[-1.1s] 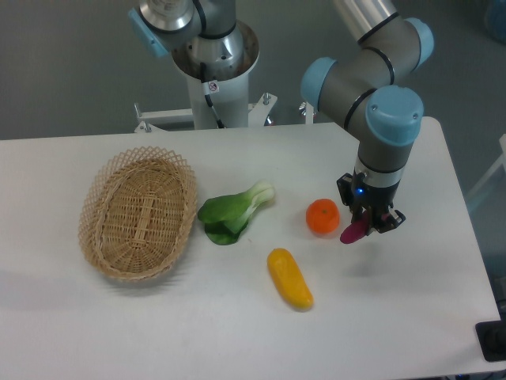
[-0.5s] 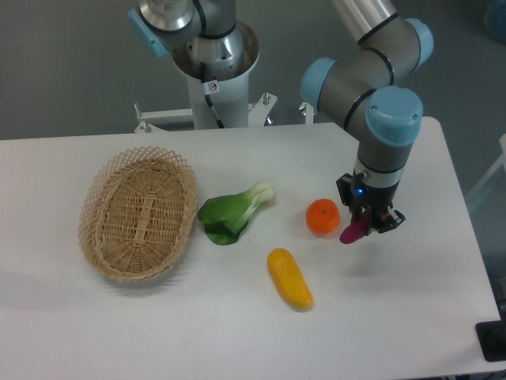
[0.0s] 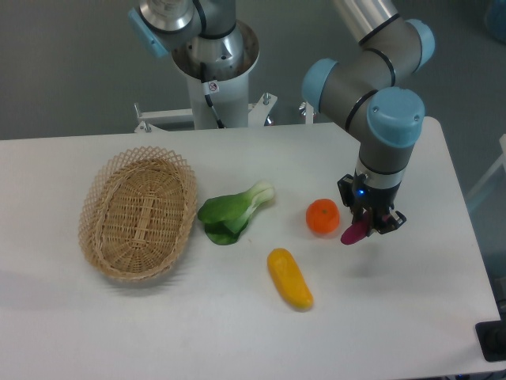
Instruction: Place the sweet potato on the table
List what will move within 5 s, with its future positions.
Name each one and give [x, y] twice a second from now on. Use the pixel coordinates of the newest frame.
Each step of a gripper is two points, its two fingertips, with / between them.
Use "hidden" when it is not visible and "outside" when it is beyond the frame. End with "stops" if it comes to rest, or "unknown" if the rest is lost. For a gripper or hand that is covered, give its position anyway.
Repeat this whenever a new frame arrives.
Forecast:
purple sweet potato: [361, 228] [357, 228] [342, 210] [325, 185] [311, 170] [303, 165] stops
gripper: [370, 232]/[358, 223] [367, 232]/[355, 222] [349, 219]/[340, 209] [328, 190]/[321, 180] [314, 174]/[309, 164] [308, 171]/[301, 154] [314, 174]/[303, 149] [342, 182]/[324, 150] [376, 201]/[351, 170] [407, 225]/[376, 194] [424, 243]/[388, 212]

